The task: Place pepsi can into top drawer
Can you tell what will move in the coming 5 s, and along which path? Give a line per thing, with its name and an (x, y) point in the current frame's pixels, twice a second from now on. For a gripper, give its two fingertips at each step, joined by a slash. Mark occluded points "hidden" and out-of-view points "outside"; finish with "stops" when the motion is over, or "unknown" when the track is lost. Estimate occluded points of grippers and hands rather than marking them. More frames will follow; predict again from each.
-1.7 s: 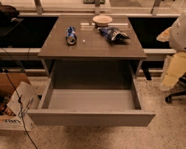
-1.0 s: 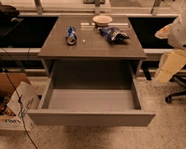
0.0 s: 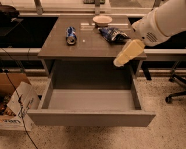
robot gripper: (117, 63)/(133, 26) (109, 62)/(126, 28) (101, 61)/(120, 29) (85, 58)/(104, 30) (72, 54)/(92, 30) (64, 52)/(83, 30) (61, 52)/(78, 32) (58, 43)/(74, 29) (56, 38)/(73, 28) (54, 36)/(72, 28) (56, 34)/(72, 29)

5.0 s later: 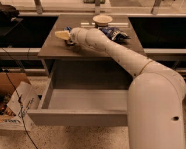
blue pepsi can: (69, 36) (69, 31) (69, 29) (73, 23) (76, 26) (79, 38) (82, 58) (86, 72) (85, 77) (84, 82) (83, 89)
robot gripper: (56, 34)/(72, 29) (62, 36)/(74, 32) (64, 36)/(75, 32) (68, 31)/(80, 25) (72, 36)/(85, 28) (76, 49)/(89, 38) (80, 69)/(92, 56) (84, 82)/(94, 71) (83, 86)/(93, 75) (82, 91)/(91, 80) (81, 97)/(90, 86)

